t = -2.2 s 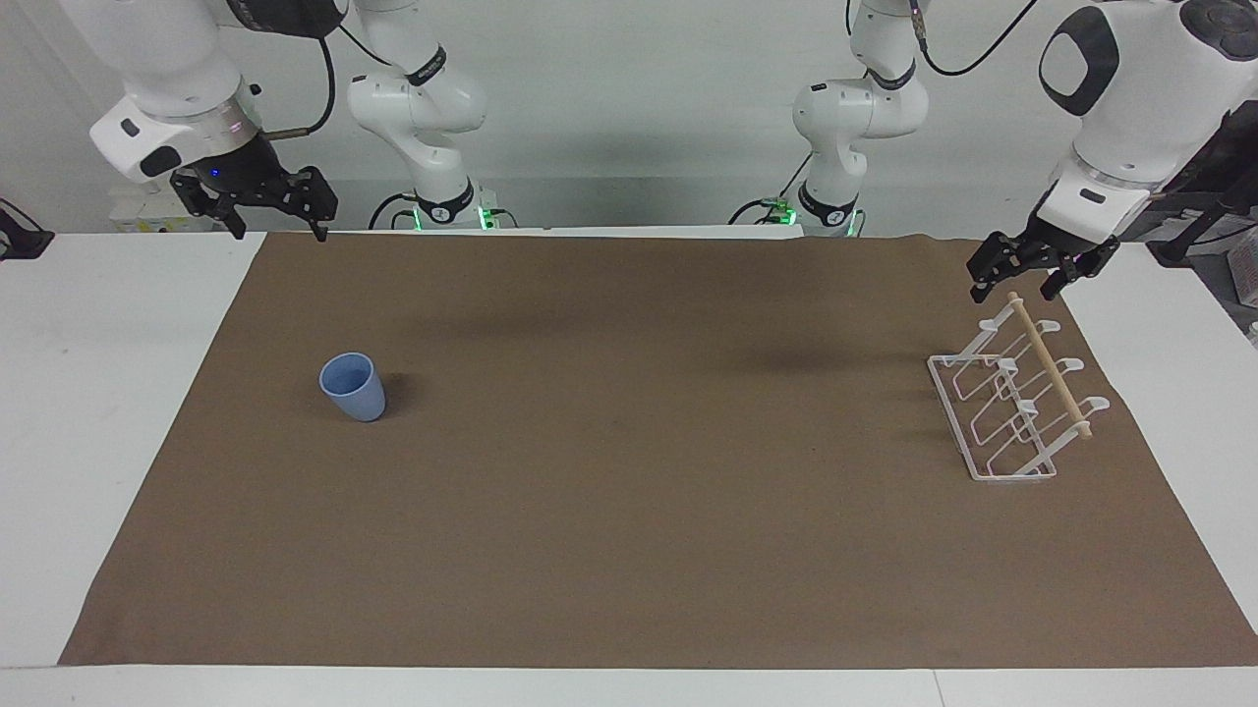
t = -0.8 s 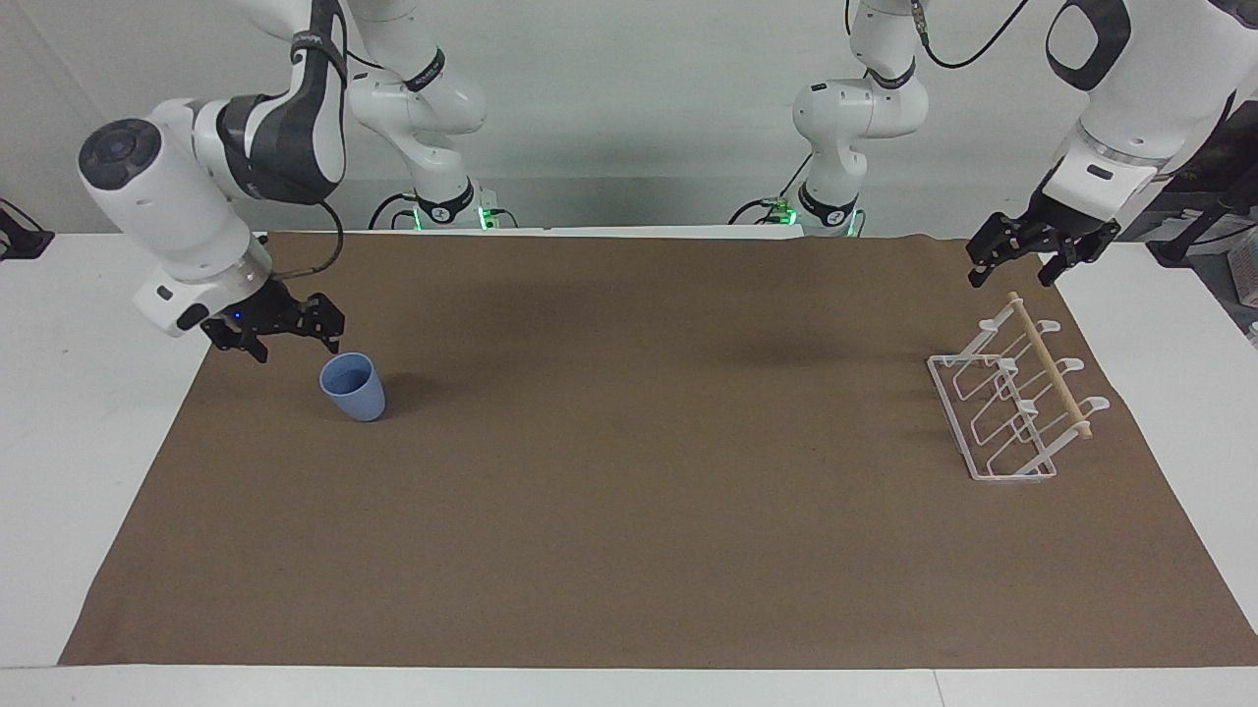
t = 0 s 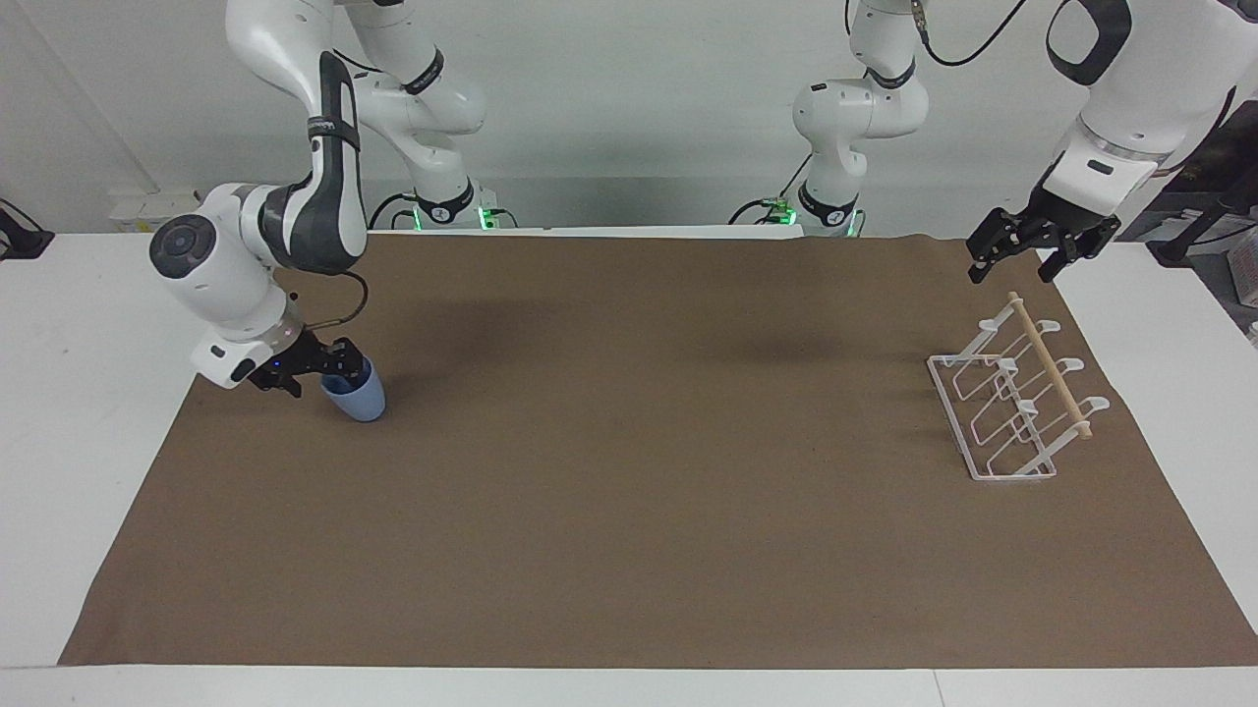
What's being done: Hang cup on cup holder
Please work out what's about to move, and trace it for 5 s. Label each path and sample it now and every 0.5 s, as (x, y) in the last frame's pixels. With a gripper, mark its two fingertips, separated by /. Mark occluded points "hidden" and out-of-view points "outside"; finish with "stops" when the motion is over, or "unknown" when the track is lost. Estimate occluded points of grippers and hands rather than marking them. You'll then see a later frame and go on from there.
blue plastic cup: (354, 387) (354, 387) (361, 377) (436, 355) (542, 326) (597, 304) (641, 286) (663, 284) stops
robot's left gripper: (980, 276)/(1045, 274) (980, 276)/(1045, 274) (979, 276)/(1045, 274) (980, 276)/(1045, 274) (976, 271)/(1040, 268) (933, 273)/(989, 260) (848, 307)/(865, 272) (783, 313)/(778, 267) (729, 308)/(717, 262) (712, 306)/(694, 261) (691, 315)/(673, 270)
robot's right gripper: (302, 392)/(354, 382) (317, 392)/(353, 384) (336, 385)/(339, 384) (414, 365)/(416, 363) (524, 336)/(525, 335) (592, 304)/(594, 303) (629, 293)/(630, 292) (642, 292)/(644, 291) stops

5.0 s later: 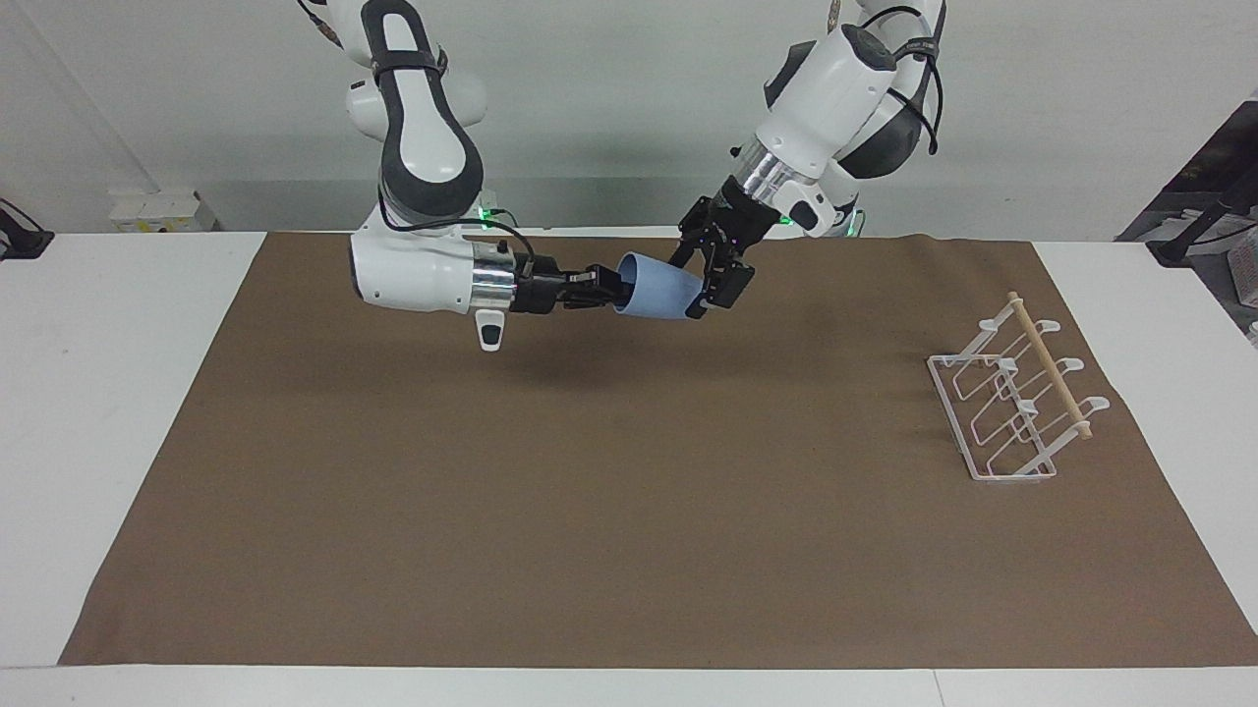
blue plastic cup: (660, 287) (656, 290) (655, 291) (651, 289) (706, 298) (837, 318) (975, 347) (1062, 378) (1058, 398) (1043, 404) (1033, 410)
robot's left gripper: (694, 315)/(676, 270) (675, 330)/(659, 290) (671, 328)/(658, 292) (672, 326)/(658, 291) (702, 324)/(691, 288) (854, 341)/(839, 305) (1045, 345)/(1025, 308) (1106, 398)/(1095, 353) (1091, 423)/(1086, 377) (1077, 425)/(1071, 380) (1065, 431)/(1060, 387)
robot's right gripper: (641, 294)/(643, 293) (640, 296)/(641, 296) (639, 297)/(640, 296) (614, 305)/(627, 297) (472, 332)/(507, 317) (316, 320)/(381, 315) (246, 246)/(319, 250) (256, 243)/(331, 247) stops

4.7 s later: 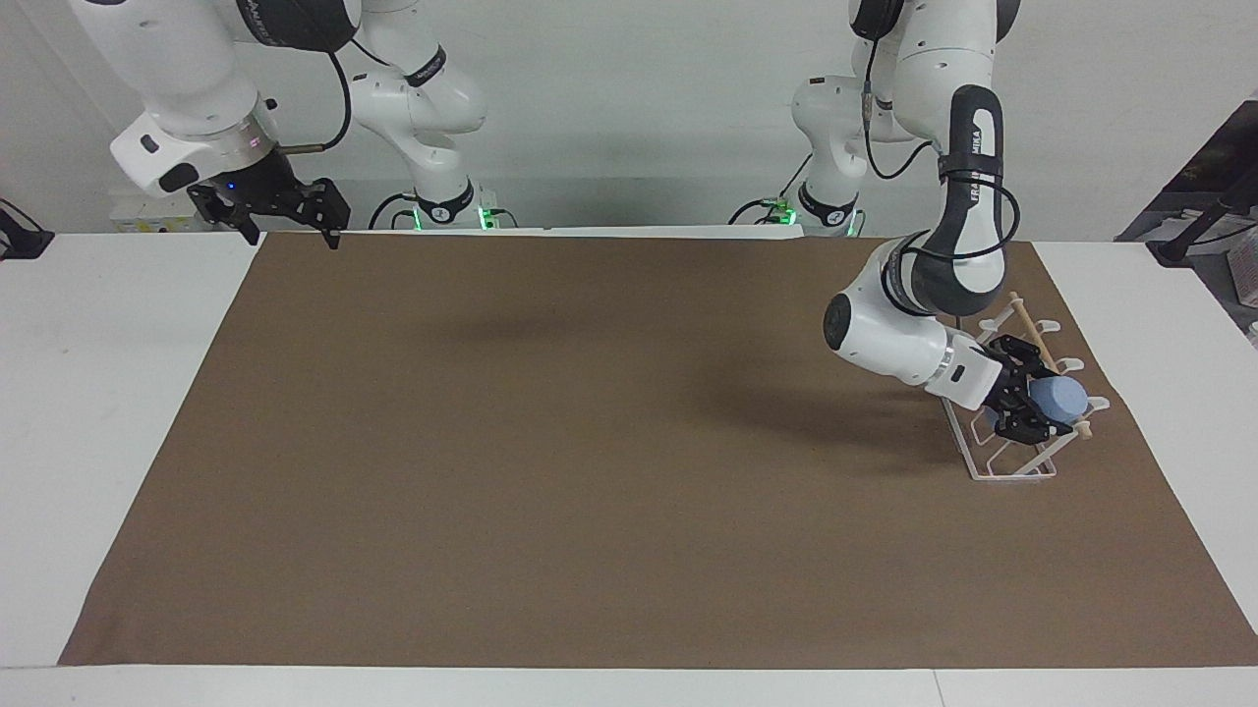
blue plastic cup: (1038, 407) (1029, 413) (1014, 428) stops
robot's left gripper: (1071, 427)/(1066, 382) (1062, 434)/(1057, 389) (1056, 441)/(1053, 383) (1046, 434)/(1044, 375) (1020, 419)/(1033, 359) (1004, 389)/(1044, 343) (996, 341)/(1059, 319) (1004, 312)/(1067, 301) (1012, 304)/(1075, 293) (998, 307)/(1061, 297) (1000, 300)/(1063, 291)

